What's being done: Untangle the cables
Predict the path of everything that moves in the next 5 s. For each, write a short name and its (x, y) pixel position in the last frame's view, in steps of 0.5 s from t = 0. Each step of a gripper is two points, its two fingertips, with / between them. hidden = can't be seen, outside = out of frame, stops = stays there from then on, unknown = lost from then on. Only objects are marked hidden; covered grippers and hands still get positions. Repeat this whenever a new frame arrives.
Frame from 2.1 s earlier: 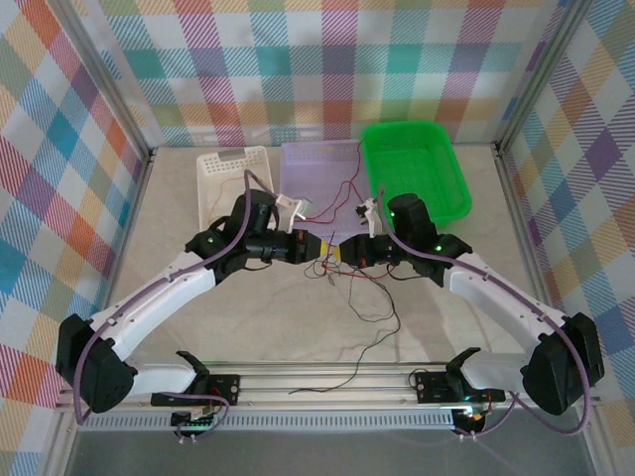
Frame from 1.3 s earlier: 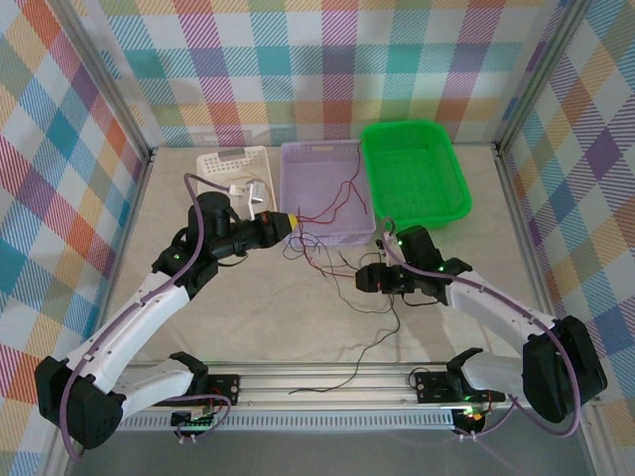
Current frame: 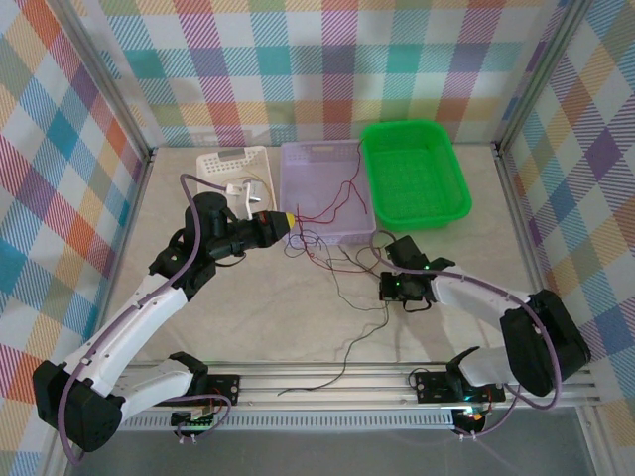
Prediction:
black cable: (303, 241) (301, 242) (298, 239) (285, 237) (270, 252) (265, 259) (267, 262) (269, 264) (270, 266) (274, 268) (291, 266)
black cable: (355, 328) (373, 296) (404, 256) (431, 232) (448, 232) (448, 237) (438, 245) (428, 253) (414, 286) (395, 313) (391, 317)
black cable: (350, 276) (354, 253) (369, 230) (377, 215) (383, 217) (383, 224) (380, 234) (378, 245) (373, 263) (362, 279) (362, 282)
red cable: (334, 256) (337, 235) (346, 214) (344, 214) (315, 251) (298, 269) (289, 275) (281, 281) (280, 284) (282, 285) (295, 285)
robot's left gripper: (292, 218)/(292, 218) (292, 219)/(292, 219) (288, 223)/(288, 223) (257, 222)/(257, 222) (227, 243)/(227, 243) (234, 252)/(234, 252) (253, 243)/(253, 243) (263, 243)/(263, 243) (264, 243)/(264, 243) (273, 246)/(273, 246) (302, 242)/(302, 242)
robot's right gripper: (386, 291)/(386, 291) (396, 240)/(397, 240) (427, 203)/(428, 203) (457, 192)/(458, 193) (481, 191)/(482, 191) (461, 204)/(462, 205) (414, 244)/(414, 244) (447, 218)/(448, 218) (448, 257)/(449, 257) (431, 283)/(434, 285) (400, 243)/(415, 248)

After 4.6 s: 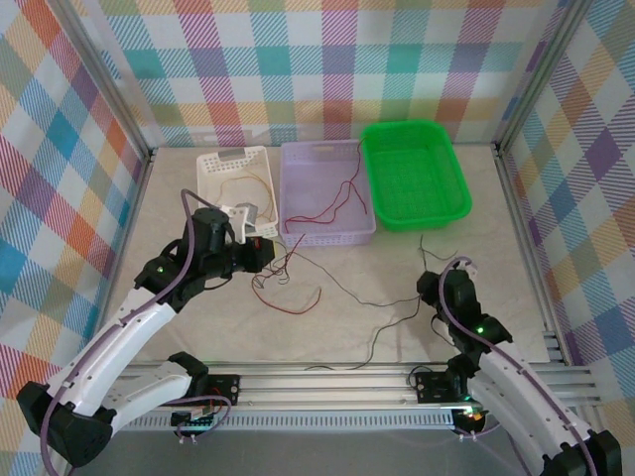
black cable: (275, 268) (295, 266) (314, 260) (333, 255) (333, 251) (328, 248) (324, 244) (319, 239) (310, 235) (297, 234) (283, 233)
black cable: (359, 283) (363, 282) (372, 280) (380, 279) (381, 279) (379, 279) (377, 278) (375, 276) (372, 274) (368, 271) (364, 269)
red cable: (283, 286) (299, 285) (320, 286) (342, 288) (344, 286) (340, 283) (335, 279) (332, 275) stops
robot's left gripper: (275, 247)/(275, 247) (309, 241)/(309, 241) (332, 232)/(332, 232) (338, 238)/(338, 238) (325, 229)/(325, 229) (327, 220)/(327, 220) (323, 213)/(323, 213) (314, 209)/(314, 209) (313, 209)/(313, 209) (311, 207)/(311, 207) (269, 204)/(269, 204)
robot's right gripper: (425, 276)/(434, 282) (387, 246)/(401, 249) (339, 265)/(348, 261) (337, 263)/(340, 262) (339, 280)/(352, 273) (315, 298)/(327, 288) (319, 298)/(331, 289) (324, 299)/(333, 292) (316, 293)/(327, 286) (320, 293)/(322, 293) (337, 304)/(338, 304)

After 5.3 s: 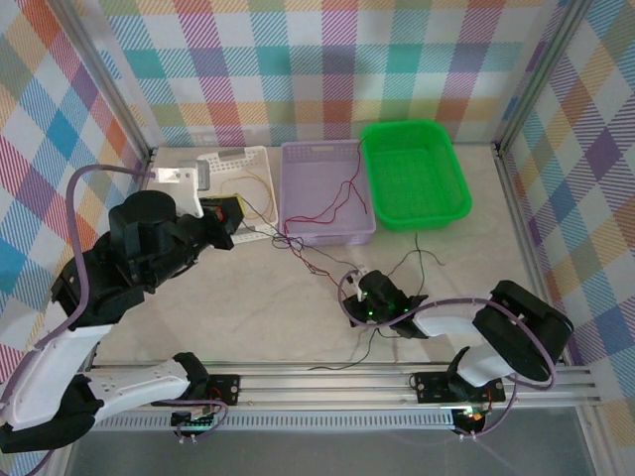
black cable: (275, 232) (238, 246) (229, 253) (263, 249) (314, 220) (364, 183) (399, 163) (398, 183) (397, 199) stops
black cable: (362, 268) (345, 278) (336, 283) stops
red cable: (329, 276) (344, 282) (353, 286) stops
robot's left gripper: (239, 198)/(239, 198) (199, 199)/(199, 199) (198, 205)/(198, 205) (239, 206)/(239, 206) (305, 163)/(305, 163) (390, 90)/(390, 90) (410, 117)/(410, 117) (406, 157)/(414, 158) (374, 143)/(407, 148) (297, 200)/(334, 208) (265, 228)/(303, 235)
robot's right gripper: (346, 302)/(347, 302) (375, 293)/(375, 293) (388, 291)/(389, 291) (377, 282)/(394, 284) (390, 270)/(416, 274) (407, 265)/(441, 268) (413, 267)/(448, 268) (407, 270)/(442, 270) (408, 270)/(443, 272) (398, 290)/(433, 299) (399, 294)/(426, 302)

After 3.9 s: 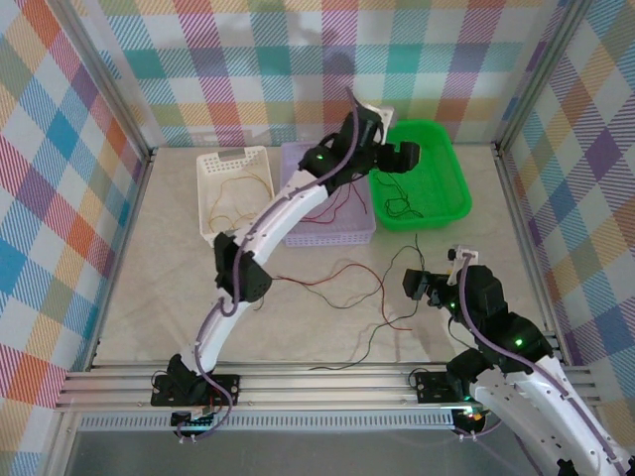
black cable: (391, 317) (391, 317) (391, 317) (392, 310) (400, 273) (408, 236) (411, 181) (424, 126) (411, 166) (403, 192) (413, 192)
robot's left gripper: (383, 146)/(414, 151) (307, 189)/(344, 197) (266, 227)/(304, 236) (265, 226)/(304, 234) (266, 227)/(304, 234) (268, 228)/(306, 236) (270, 229)/(307, 237) (271, 229)/(308, 238) stops
robot's right gripper: (409, 270)/(445, 272) (397, 286)/(432, 295) (399, 295)/(428, 302) (405, 294)/(414, 297) (415, 271)/(415, 272) (429, 220)/(429, 221) (437, 154)/(438, 154) (456, 78)/(457, 78) (436, 126)/(437, 126) (410, 188)/(411, 188) (417, 193)/(418, 193)

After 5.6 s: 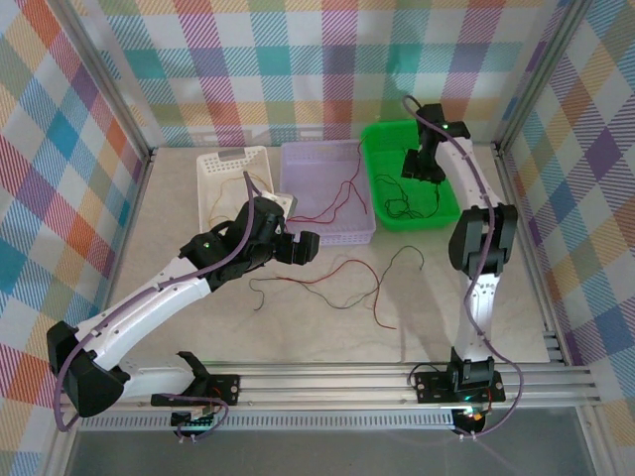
black cable: (339, 283) (339, 283) (339, 283) (339, 283) (339, 283) (339, 283) (347, 266) (367, 225) (387, 175) (401, 144) (407, 148)
red cable: (348, 284) (348, 284) (351, 283) (353, 282) (355, 282) (354, 283) (358, 284) (368, 281) (375, 280) stops
robot's right gripper: (410, 175)/(427, 179) (395, 197)/(424, 202) (379, 273)/(412, 276) (369, 283)/(395, 287) (383, 285)/(395, 287) (386, 283)/(387, 283) (391, 261)/(392, 261) (409, 192)/(410, 192) (411, 91)/(412, 91) (422, 77)/(423, 77) (437, 52)/(438, 52)

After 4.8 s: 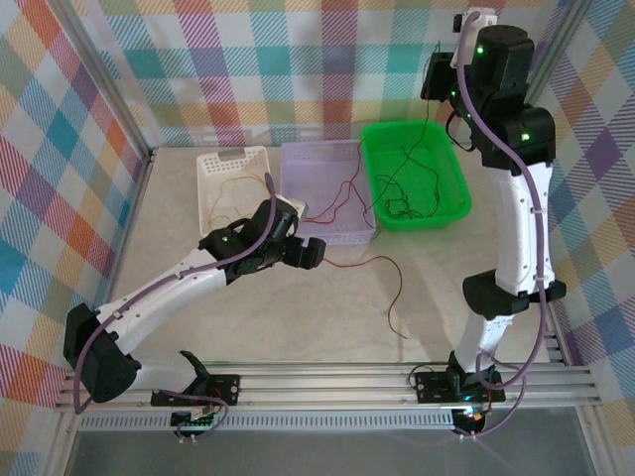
black cable: (405, 154) (411, 140) (406, 172) (406, 187) stops
red cable: (376, 281) (376, 281) (376, 281) (376, 281) (376, 281) (376, 281) (376, 281) (375, 281) (372, 280) (371, 277) (373, 267)
robot's left gripper: (283, 236)/(318, 247) (284, 237)/(318, 249) (285, 238)/(319, 250) (285, 239)/(320, 250) (294, 246)/(328, 259) (344, 270)/(377, 287) (366, 289)/(393, 306) (378, 293)/(397, 304) (386, 297)/(390, 299) (388, 299)/(388, 299) (395, 282)/(395, 282)
robot's right gripper: (437, 57)/(438, 57) (440, 47)/(441, 47) (419, 133)/(420, 133) (414, 180)/(415, 180) (409, 157)/(435, 163) (419, 194)/(457, 200) (444, 206)/(486, 213) (452, 215)/(494, 222) (452, 217)/(494, 224) (452, 217)/(494, 225) (451, 223)/(492, 231)

